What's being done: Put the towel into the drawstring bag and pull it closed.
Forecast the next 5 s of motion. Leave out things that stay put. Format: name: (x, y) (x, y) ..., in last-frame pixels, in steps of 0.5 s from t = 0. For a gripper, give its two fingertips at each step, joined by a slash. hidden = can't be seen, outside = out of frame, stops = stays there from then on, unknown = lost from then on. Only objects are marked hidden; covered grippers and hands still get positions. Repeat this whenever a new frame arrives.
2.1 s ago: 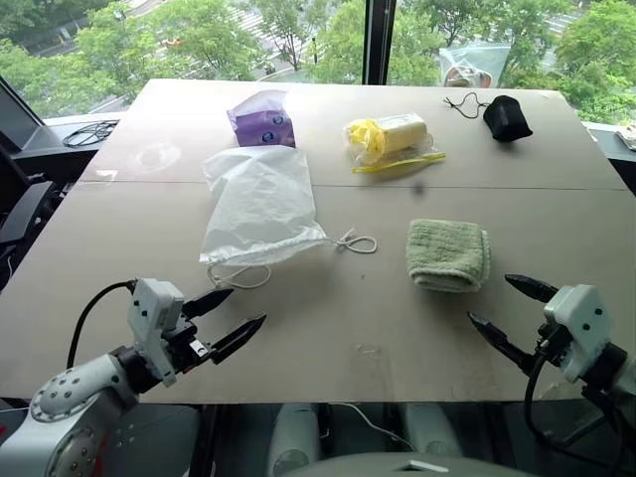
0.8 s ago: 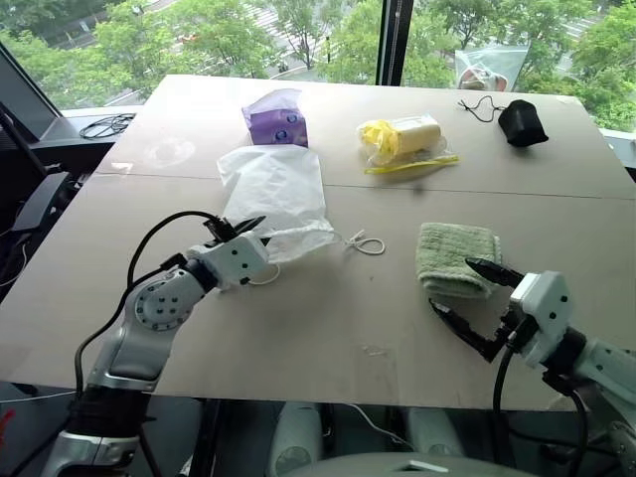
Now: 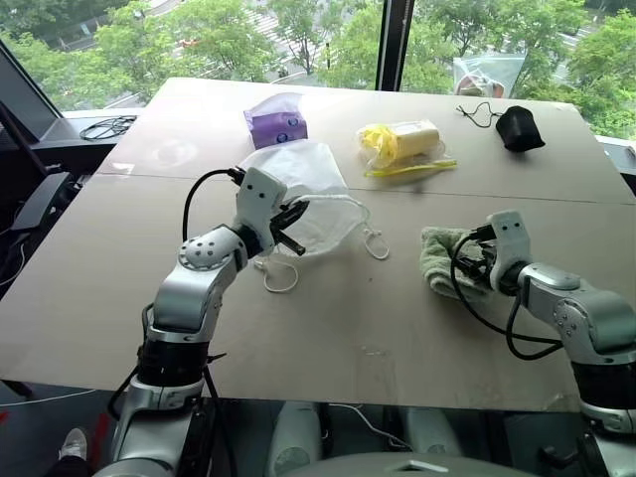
white drawstring bag: (296, 198) (309, 191) (335, 165) (302, 143) (303, 122) (287, 148) (274, 173) (279, 190) (281, 189) (259, 174) (237, 160)
green folded towel: (459, 263) (391, 266) (349, 244) (344, 227) (352, 203) (336, 220) (321, 237) (314, 245) (309, 250) (306, 234) (302, 217)
left gripper: (307, 200)/(309, 203) (321, 204)/(323, 207) (352, 218)/(354, 222) (324, 224)/(325, 228) (330, 208)/(331, 212) (326, 218)/(326, 222) (317, 224)/(317, 227) (298, 217)/(298, 220) (296, 223)/(296, 226) (312, 238)/(312, 240) (328, 252)/(328, 255)
right gripper: (452, 254)/(450, 260) (392, 249)/(390, 254) (349, 238)/(347, 243) (355, 220)/(353, 224) (362, 192)/(360, 196) (355, 204)/(344, 208) (351, 218)/(332, 223) (351, 234)/(329, 247) (332, 257)/(299, 277) (326, 239)/(306, 253) (320, 221)/(312, 228)

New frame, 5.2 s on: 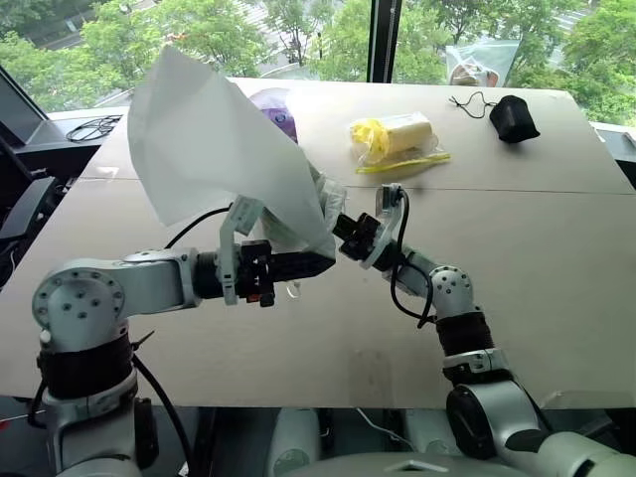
white drawstring bag: (229, 154) (263, 159) (303, 177) (313, 180) (305, 171) (298, 163) (290, 169) (289, 179) (288, 187) (280, 190) (272, 193)
green folded towel: (301, 211) (314, 217) (330, 224) (329, 219) (329, 200) (328, 181) (310, 184) (300, 190) (292, 195) (286, 197) (281, 199)
left gripper: (335, 258)/(335, 261) (334, 232)/(334, 235) (320, 209)/(321, 212) (326, 200)/(327, 203) (347, 215)/(347, 218) (368, 230)/(368, 233) (344, 215)/(344, 218) (311, 204)/(311, 207) (283, 196)/(283, 199) (257, 216)/(268, 220) (231, 236)/(253, 241)
right gripper: (318, 214)/(315, 219) (330, 220)/(327, 224) (343, 230)/(339, 234) (350, 230)/(346, 234) (354, 209)/(350, 212) (359, 187)/(355, 191) (356, 191)/(347, 201) (369, 197)/(353, 214) (364, 204)/(343, 226) (361, 209)/(347, 224) (358, 214)/(350, 222)

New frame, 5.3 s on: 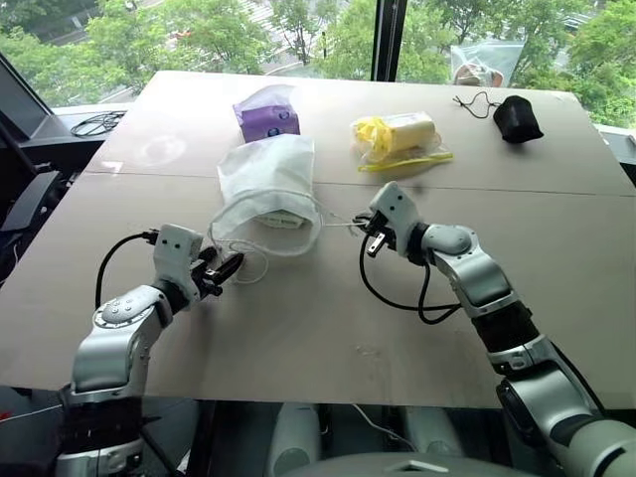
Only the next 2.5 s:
white drawstring bag: (267, 195) (266, 152) (307, 142) (335, 174) (335, 206) (335, 238)
green folded towel: (277, 200) (272, 169) (307, 173) (334, 203) (336, 227) (338, 250)
left gripper: (216, 247)/(243, 253) (112, 108)/(116, 112) (26, 68)/(29, 71) (62, 144)/(72, 154) (130, 216)/(150, 236) (198, 288)/(229, 317)
right gripper: (356, 217)/(353, 221) (406, 119)/(404, 123) (534, 55)/(532, 59) (578, 104)/(570, 118) (545, 187)/(528, 216) (513, 270)/(486, 315)

